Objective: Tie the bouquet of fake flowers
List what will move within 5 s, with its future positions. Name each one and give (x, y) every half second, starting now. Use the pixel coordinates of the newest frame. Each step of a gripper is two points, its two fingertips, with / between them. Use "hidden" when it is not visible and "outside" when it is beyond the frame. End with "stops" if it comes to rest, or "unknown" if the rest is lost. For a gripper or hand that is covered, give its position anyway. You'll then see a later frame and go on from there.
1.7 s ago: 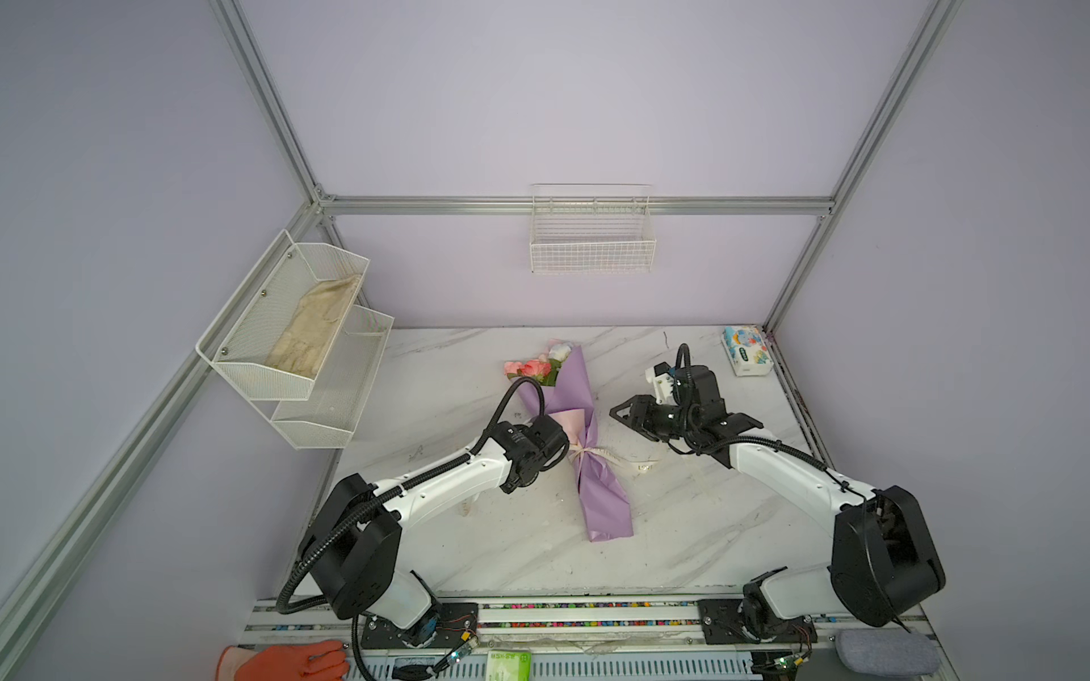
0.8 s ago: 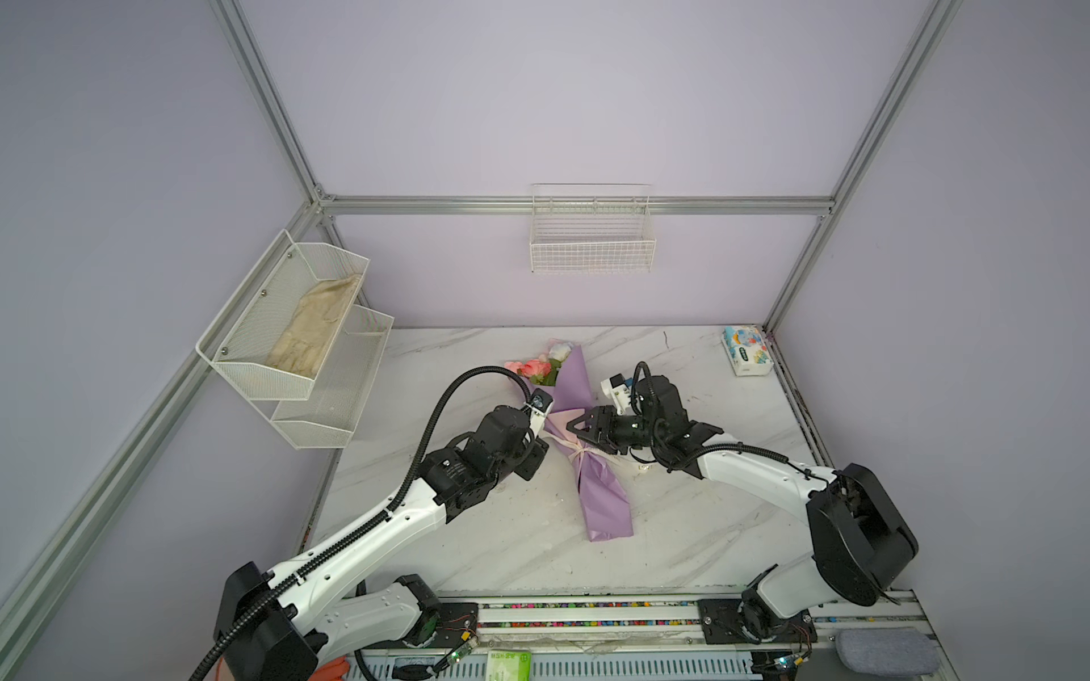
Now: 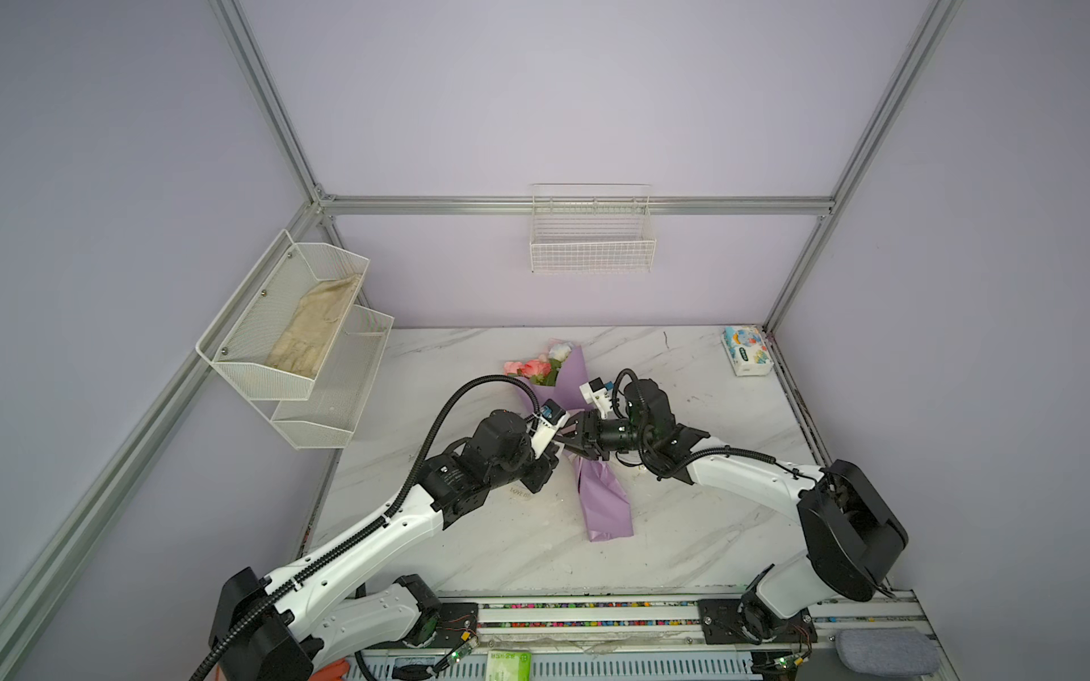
robot's left gripper: (557, 448)/(558, 448) (536, 446)/(558, 460) (535, 445)/(550, 436) (557, 448)/(563, 442) (555, 445)/(555, 445) (537, 464)/(538, 464) (545, 456)/(546, 456) (559, 452)/(560, 452) (560, 460)/(560, 461) stops
robot's right gripper: (549, 434)/(555, 442) (560, 443)/(560, 443) (566, 446)/(566, 446) (562, 453)/(562, 453) (618, 418)/(628, 424) (659, 429)/(675, 436) (664, 409)/(665, 409) (532, 378)/(534, 378) (530, 403)/(538, 401) (581, 410)/(594, 411) (567, 446)/(576, 453)

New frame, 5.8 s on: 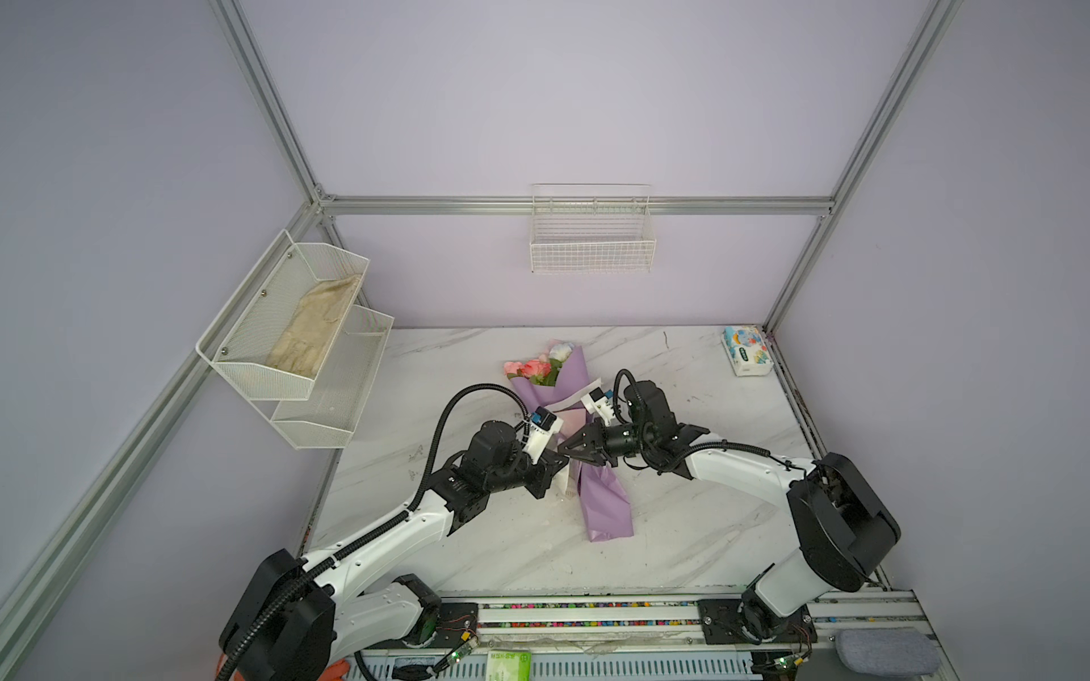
robot's left gripper: (568, 460)/(568, 460) (527, 443)/(550, 451) (526, 428)/(548, 428) (536, 414)/(547, 415) (542, 415)/(542, 415) (527, 397)/(535, 399) (532, 421)/(548, 424) (536, 415)/(548, 418) (542, 411)/(543, 411) (530, 403)/(531, 403) (564, 461)/(564, 461)
robot's right gripper: (558, 451)/(560, 453) (563, 454)/(563, 454) (564, 451)/(564, 451) (563, 449)/(564, 449) (564, 450)/(564, 450) (565, 447)/(565, 447) (565, 448)/(565, 448) (563, 447)/(564, 448) (564, 448)/(564, 448) (566, 440)/(566, 440) (564, 426)/(565, 426)

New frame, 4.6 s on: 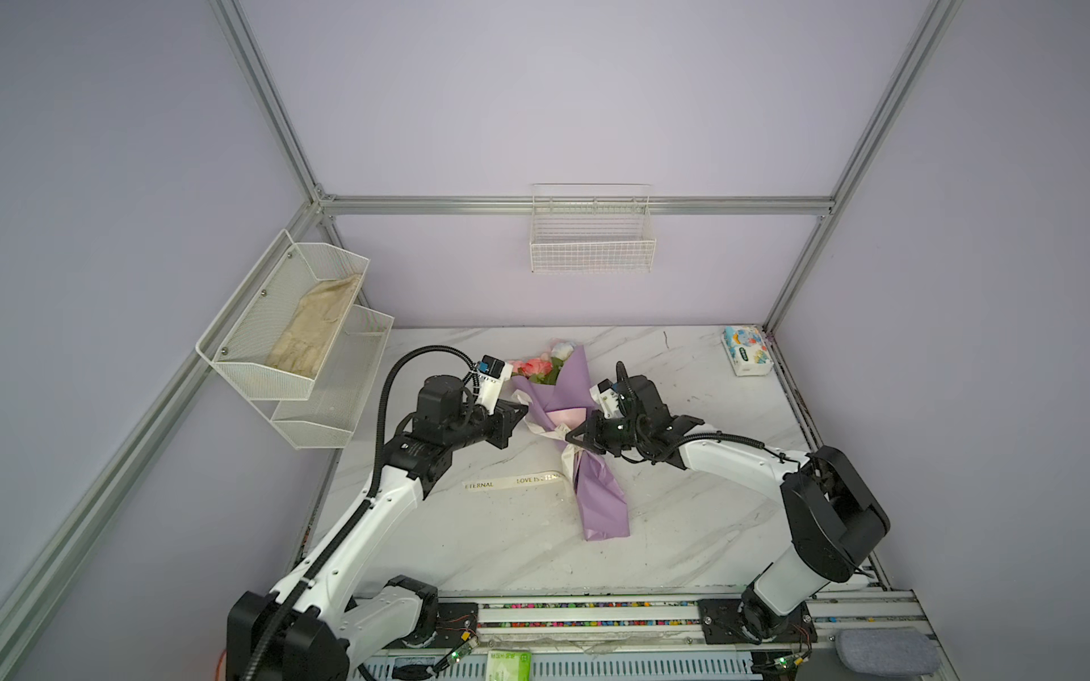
cream printed ribbon: (543, 449) (559, 461) (586, 464) (598, 464) (595, 465) (593, 466) (593, 466) (587, 466) (581, 466) stops
robot's left gripper: (527, 409)/(528, 410) (577, 481)/(577, 481) (627, 494)/(627, 494) (647, 472)/(650, 493) (562, 430)/(579, 446) (562, 444)/(583, 456) (575, 446)/(577, 447) (574, 438)/(574, 438) (573, 444)/(574, 445) (572, 447)/(572, 447) (558, 458)/(559, 458)
robot's right gripper: (567, 439)/(567, 439) (564, 424)/(564, 424) (567, 422)/(568, 423) (570, 420)/(571, 421) (571, 423)/(571, 423) (571, 425)/(571, 425) (570, 425)/(571, 426) (605, 457)/(618, 462) (605, 485)/(622, 489) (623, 465)/(623, 465) (634, 462)/(635, 462)

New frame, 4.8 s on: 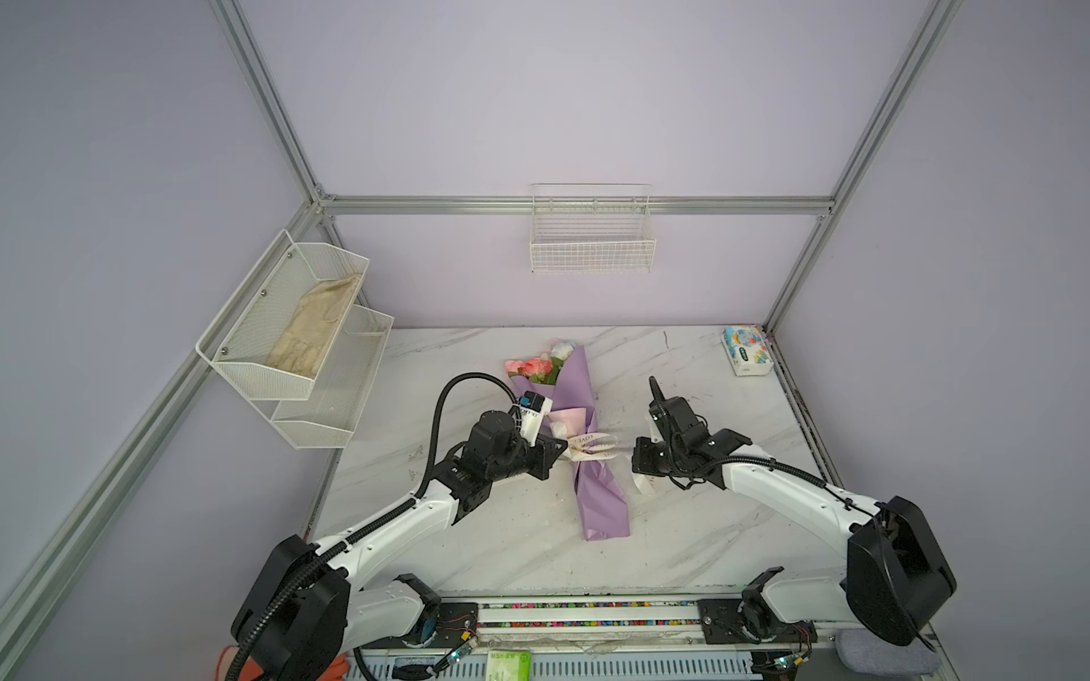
robot's left gripper: (566, 445)/(566, 445) (557, 461)/(557, 461) (543, 466)/(544, 466) (529, 470)/(529, 470) (516, 476)/(530, 479) (565, 435)/(578, 447) (590, 425)/(598, 439) (591, 433)/(596, 443) (596, 437)/(596, 437) (599, 437)/(599, 437) (598, 456)/(599, 457)
robot's right gripper: (633, 460)/(633, 461) (637, 463)/(638, 464) (650, 464)/(651, 464) (637, 462)/(638, 462) (631, 465)/(632, 465) (625, 465)/(625, 465) (623, 464)/(623, 464) (623, 466)/(623, 466) (621, 470)/(621, 471) (614, 466)/(614, 466) (610, 465)/(611, 465)

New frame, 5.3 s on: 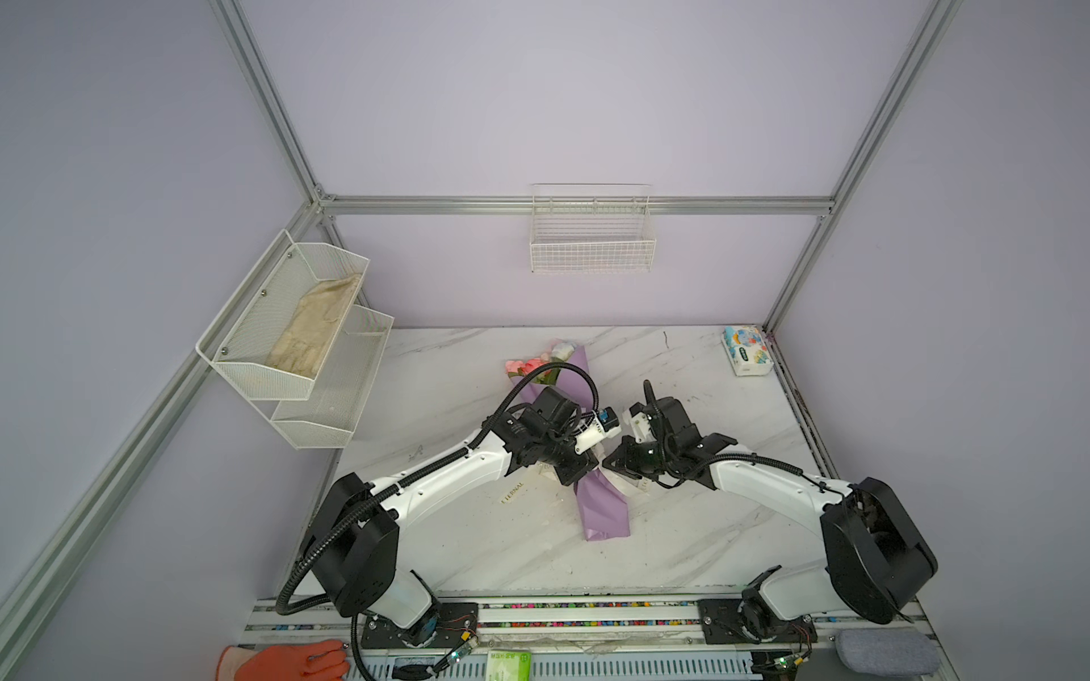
robot's left gripper: (597, 464)/(598, 464) (595, 475)/(595, 475) (596, 476)/(596, 476) (595, 476)/(596, 476) (593, 471)/(597, 479) (580, 444)/(592, 458) (589, 445)/(597, 456) (591, 461)/(594, 465) (595, 451)/(595, 451) (597, 444)/(597, 444) (596, 442)/(597, 442)
robot's right gripper: (603, 464)/(604, 464) (608, 461)/(617, 466) (606, 453)/(615, 464) (602, 459)/(608, 466) (604, 462)/(604, 463) (604, 463)/(605, 463) (604, 464)/(605, 464) (605, 464)/(605, 464) (608, 468)/(609, 469) (617, 442)/(628, 443) (600, 453)/(612, 445)

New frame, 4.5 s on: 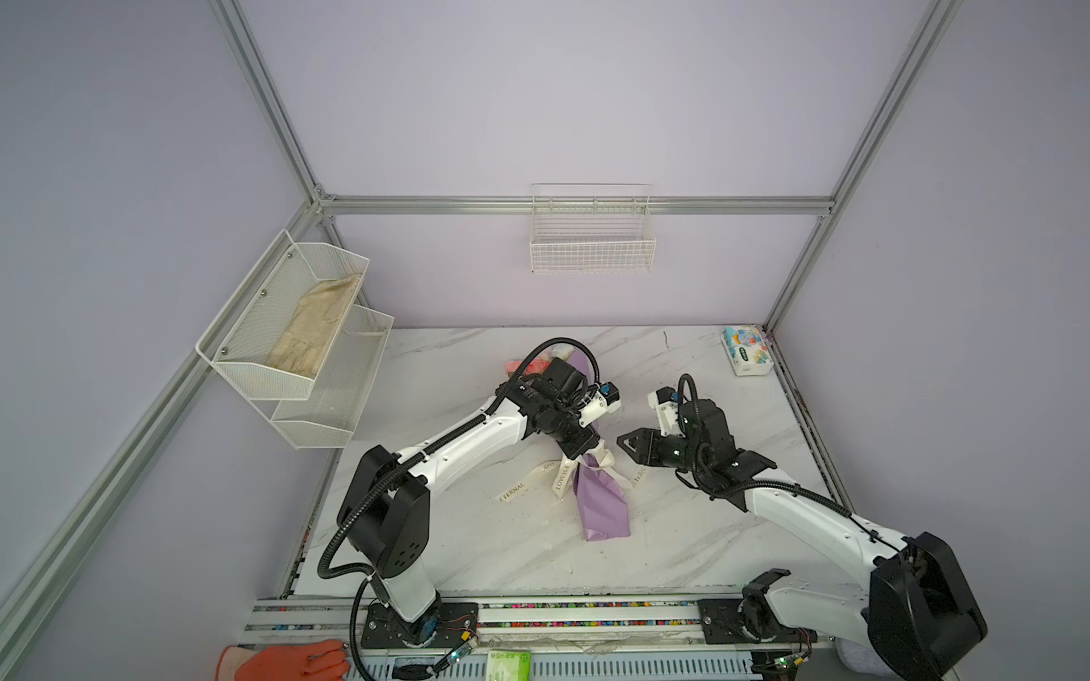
robot's left gripper: (597, 444)/(597, 444) (596, 442)/(597, 442) (597, 443)/(597, 443) (597, 444)/(597, 444) (578, 434)/(593, 448) (558, 467)/(575, 476) (567, 469)/(578, 473) (568, 473)/(577, 477) (571, 481)/(572, 481) (563, 483)/(567, 485) (553, 487)/(562, 491)
robot's right gripper: (617, 442)/(628, 443) (600, 453)/(612, 445) (592, 456)/(603, 442) (591, 446)/(595, 441) (598, 444)/(598, 444) (602, 440)/(603, 440) (604, 441)/(604, 440) (607, 438)/(608, 438) (611, 439)/(612, 439) (621, 441)/(621, 441) (617, 447)/(617, 446)

